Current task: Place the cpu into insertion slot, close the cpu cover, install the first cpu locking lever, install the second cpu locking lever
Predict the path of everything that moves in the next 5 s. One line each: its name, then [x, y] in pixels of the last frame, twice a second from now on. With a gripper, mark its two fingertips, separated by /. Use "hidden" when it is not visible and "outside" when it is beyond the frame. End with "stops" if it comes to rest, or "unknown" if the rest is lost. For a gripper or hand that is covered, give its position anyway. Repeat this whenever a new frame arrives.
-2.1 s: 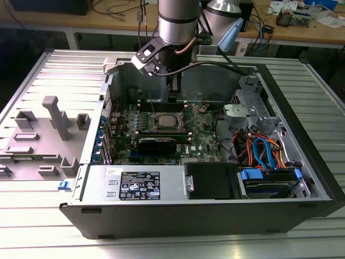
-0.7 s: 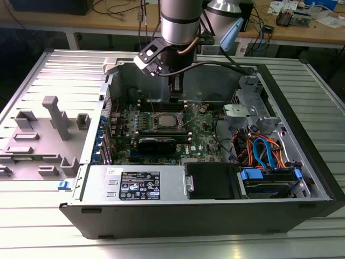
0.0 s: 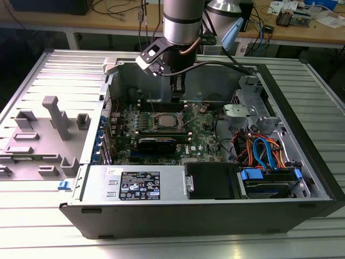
gripper: [175, 102]/[175, 102] [176, 102]/[176, 102] [177, 102]/[177, 102] [177, 102]/[177, 102] [178, 102]/[178, 102] [179, 102]/[179, 102] [179, 102]/[179, 102] [180, 102]/[180, 102] [181, 102]/[181, 102] [182, 102]/[182, 102] [185, 102]/[185, 102]

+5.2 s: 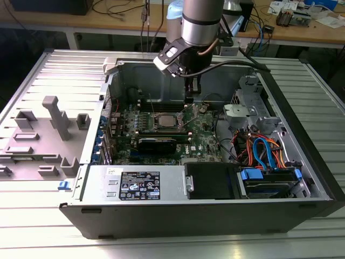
gripper: [188, 103]/[188, 102] [191, 103]/[191, 103] [193, 103]/[193, 103] [197, 103]/[197, 103] [201, 103]/[201, 103] [202, 104]/[202, 103] [203, 106]/[203, 106] [203, 110]/[203, 109] [202, 110]/[202, 110] [200, 110]/[200, 110] [199, 110]/[199, 110]

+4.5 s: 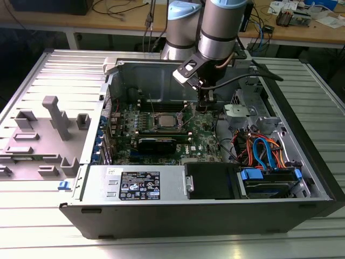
metal CPU socket cover: [188, 114] [187, 114] [186, 114] [185, 114] [185, 113] [183, 113] [182, 113] [181, 113] [180, 113] [174, 116] [168, 121]
gripper: [200, 110]/[200, 110] [199, 110]/[199, 110] [197, 110]/[197, 110] [195, 110]/[195, 110] [194, 110]/[194, 110] [191, 110]/[191, 110] [188, 110]/[188, 109] [187, 110]/[187, 109] [186, 110]/[186, 109] [184, 110]/[184, 109] [182, 110]/[182, 109]

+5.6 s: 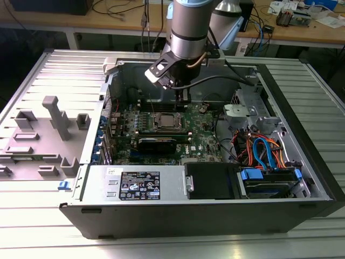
gripper: [179, 110]/[179, 110] [176, 111]/[176, 111] [174, 112]/[174, 112] [172, 112]/[172, 112] [169, 113]/[169, 113] [166, 114]/[166, 113] [163, 114]/[163, 114] [163, 114]/[163, 114] stops

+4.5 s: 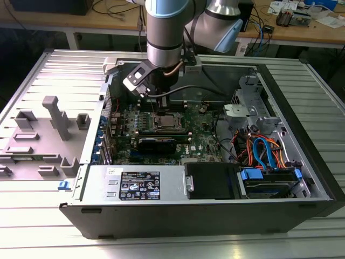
gripper: [161, 115]/[161, 115] [161, 116]/[161, 116] [160, 118]/[160, 117] [160, 118]/[160, 118] [160, 119]/[160, 119] [160, 119]/[159, 119] [159, 120]/[159, 119] [159, 119]/[159, 119] [160, 119]/[160, 119] [163, 119]/[163, 119] [167, 119]/[167, 119]

